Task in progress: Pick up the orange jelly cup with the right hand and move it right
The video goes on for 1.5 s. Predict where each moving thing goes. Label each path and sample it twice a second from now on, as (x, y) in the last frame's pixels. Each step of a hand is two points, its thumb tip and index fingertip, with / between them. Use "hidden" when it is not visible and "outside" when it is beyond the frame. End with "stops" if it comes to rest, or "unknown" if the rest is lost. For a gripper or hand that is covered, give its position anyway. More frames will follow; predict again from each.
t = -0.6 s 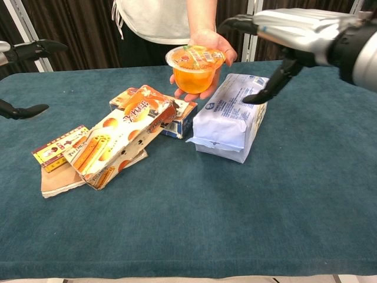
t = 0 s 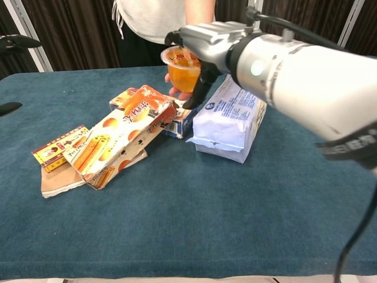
orange jelly cup: (188, 68) (194, 80) (235, 28) (342, 73)
left robot hand: (22, 104)/(42, 44) (13, 104)/(34, 42) (12, 108)/(34, 47) (1, 142)/(17, 79)
right robot hand: (183, 107)/(166, 43) (172, 103)/(169, 65) (204, 50)/(205, 11) (321, 96)/(317, 63)
human hand: (223, 62)/(197, 97) (226, 67)/(201, 98) (243, 64)/(207, 83) (242, 64)/(207, 85)

